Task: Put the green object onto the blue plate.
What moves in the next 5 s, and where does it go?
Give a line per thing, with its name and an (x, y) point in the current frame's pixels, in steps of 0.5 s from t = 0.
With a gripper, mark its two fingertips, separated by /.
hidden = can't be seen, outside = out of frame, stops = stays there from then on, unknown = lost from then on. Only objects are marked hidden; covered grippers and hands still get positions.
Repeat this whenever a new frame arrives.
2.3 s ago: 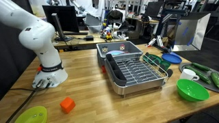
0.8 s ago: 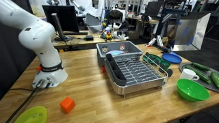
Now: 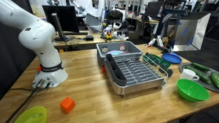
gripper: outside outside outside outside outside/(216, 65) (214, 63)/(204, 65) (211, 63)/(201, 65) (211, 63)/(201, 65) (208, 67)/(200, 69) (202, 71)/(195, 73) (199, 73)/(193, 75)

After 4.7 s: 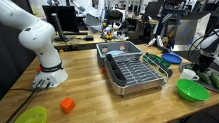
green cucumber: (199, 74) (199, 74) (199, 74) (199, 74) (199, 70) (200, 63) (199, 59) (196, 58) (192, 56) (188, 54) (185, 53)
gripper: (201, 72)/(194, 74) (198, 73)/(193, 75) (197, 74)/(195, 75) (198, 74)/(195, 75) (198, 70)/(195, 71) (199, 61)/(195, 62) (198, 58)/(194, 58) (197, 58)/(194, 59) (196, 56)/(192, 57) (190, 52)/(187, 52) (184, 52)/(181, 53)

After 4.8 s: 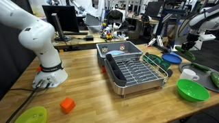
green cucumber: (186, 53) (185, 52) (183, 51) (181, 51) (178, 52) (176, 55) (177, 57) (178, 58) (176, 58) stops
gripper: (185, 52)/(183, 53) (184, 52)/(181, 53) (183, 51)/(181, 52) (181, 50)/(178, 51) (178, 51)/(176, 53) (176, 55)/(174, 56) (177, 55)/(174, 57) (178, 52)/(174, 55) (179, 47)/(174, 49) (179, 45)/(174, 47) (179, 45)/(174, 47)

